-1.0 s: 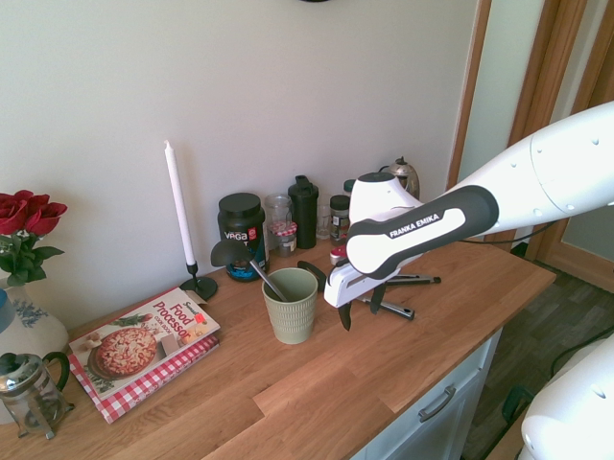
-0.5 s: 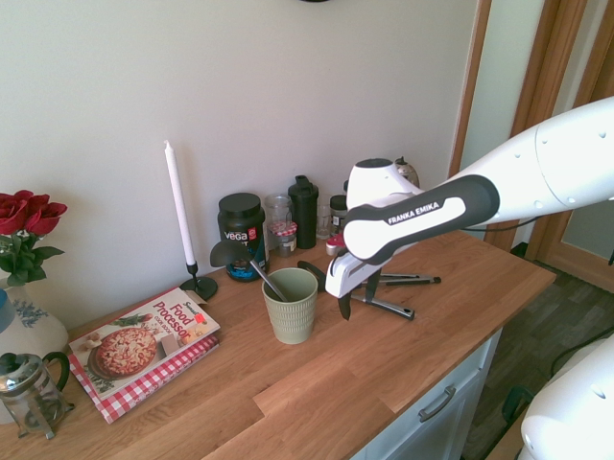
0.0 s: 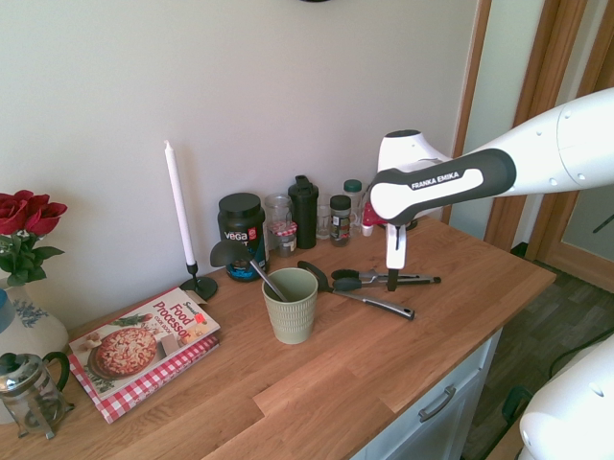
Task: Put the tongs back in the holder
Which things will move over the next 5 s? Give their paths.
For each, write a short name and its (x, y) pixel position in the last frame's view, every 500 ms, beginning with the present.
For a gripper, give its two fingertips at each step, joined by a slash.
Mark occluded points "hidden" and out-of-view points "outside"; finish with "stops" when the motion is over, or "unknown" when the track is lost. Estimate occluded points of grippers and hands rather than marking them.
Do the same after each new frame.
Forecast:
black and steel tongs: (380, 280) (380, 280) (380, 278) (380, 275) (380, 275) (380, 274) (380, 274) (380, 274) (382, 270) (390, 242) (372, 203)
robot gripper: (391, 291)/(392, 272) (384, 291)/(381, 271) (377, 296)/(374, 275) (371, 286)/(371, 267) (372, 286)/(372, 266) (371, 288)/(371, 269) (372, 289)/(372, 271) (374, 286)/(374, 274) (377, 279)/(377, 270) (381, 248)/(384, 240) (363, 206)/(370, 199)

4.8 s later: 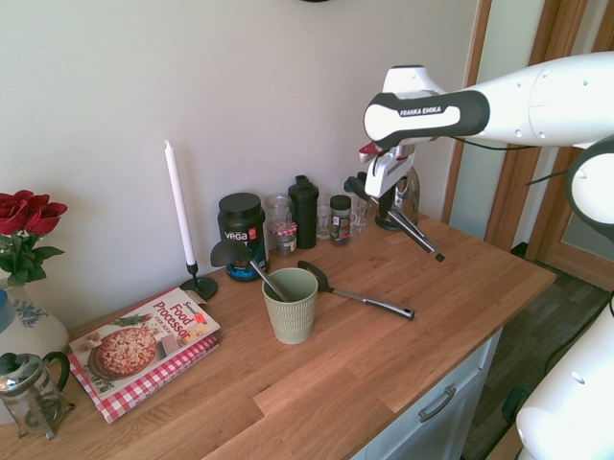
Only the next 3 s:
black and steel tongs: (390, 210) (346, 193) (307, 181) (300, 204) (293, 227) (289, 246) (290, 259)
robot gripper: (381, 213)/(387, 206) (336, 196)/(344, 190) (296, 184)/(307, 179) (289, 208)/(300, 202) (282, 232)/(293, 226) (278, 250)/(289, 244) (279, 262)/(290, 255)

